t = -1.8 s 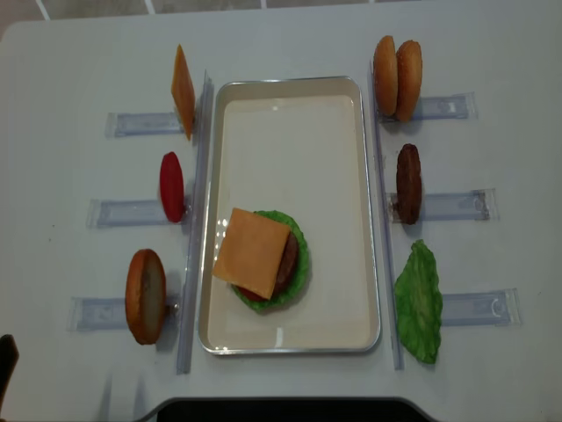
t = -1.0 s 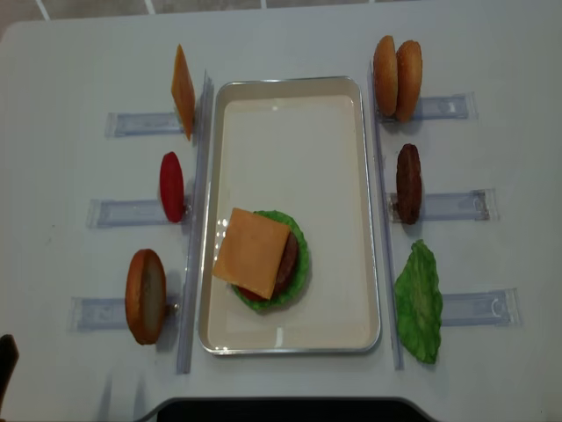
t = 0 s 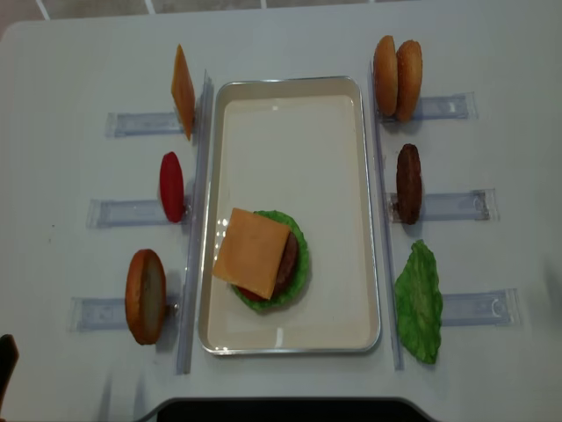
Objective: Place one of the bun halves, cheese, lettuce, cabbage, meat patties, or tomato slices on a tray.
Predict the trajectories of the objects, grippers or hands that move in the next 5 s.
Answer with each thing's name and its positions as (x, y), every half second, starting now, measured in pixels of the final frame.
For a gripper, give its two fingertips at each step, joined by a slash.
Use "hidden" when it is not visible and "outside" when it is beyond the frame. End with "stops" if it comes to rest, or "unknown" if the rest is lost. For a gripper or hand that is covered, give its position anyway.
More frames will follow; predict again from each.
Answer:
right gripper: outside (555, 74)/(560, 76) (538, 50)/(560, 53) (537, 34)/(560, 36) (478, 25)/(511, 26) (418, 17)/(460, 16) (395, 43)/(435, 41) (378, 62)/(416, 59) (371, 68)/(408, 65) (368, 71)/(404, 68) (366, 68)/(402, 65)

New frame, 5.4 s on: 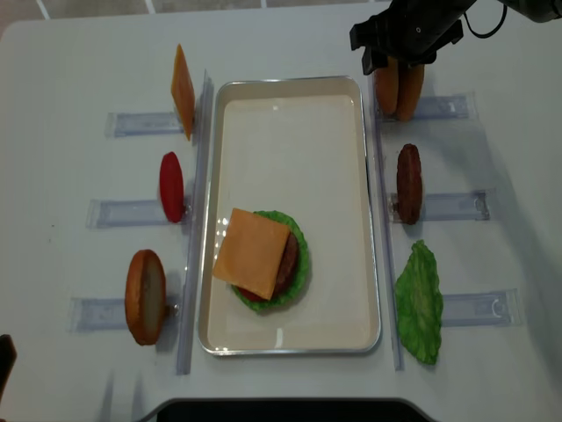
sesame top bun half: (386, 75) (387, 74) (392, 64) (409, 45) (435, 73) (450, 143) (440, 220) (396, 237) (329, 244) (262, 250) (242, 257)
right gripper: (365, 74)/(401, 70) (375, 73)/(398, 71) (382, 56)/(406, 53) (398, 37)/(421, 34) (421, 66)/(451, 62) (436, 139)/(469, 136) (423, 221)/(458, 224) (378, 235)/(412, 239) (316, 241)/(348, 245) (254, 246)/(283, 251) (237, 251)/(264, 257)

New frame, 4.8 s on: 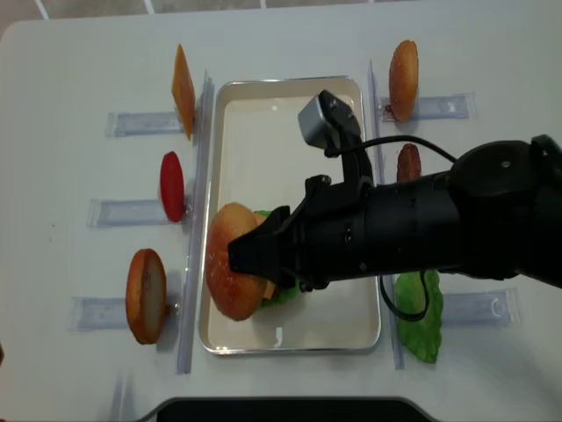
sesame top bun half: (236, 261) (249, 254) (223, 250) (235, 252) (248, 254) (253, 255) (254, 253) (255, 253) (258, 252) (259, 250) (255, 248)
right gripper: (230, 257)/(259, 262) (244, 246)/(269, 252) (220, 240)/(244, 247) (232, 241)/(256, 249) (244, 243)/(267, 251) (250, 244)/(271, 252) (251, 243)/(272, 250) (252, 242)/(273, 249) (253, 240)/(272, 250) (254, 237)/(272, 249) (249, 218)/(270, 238)

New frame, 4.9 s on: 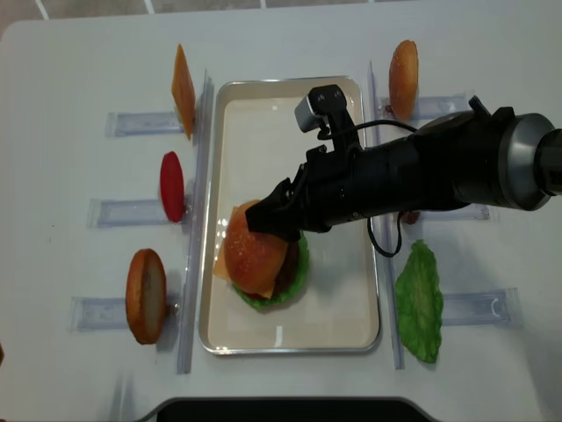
right gripper: (248, 221)/(269, 240) (254, 206)/(274, 226) (306, 156)/(328, 175) outside outside outside outside outside outside outside outside

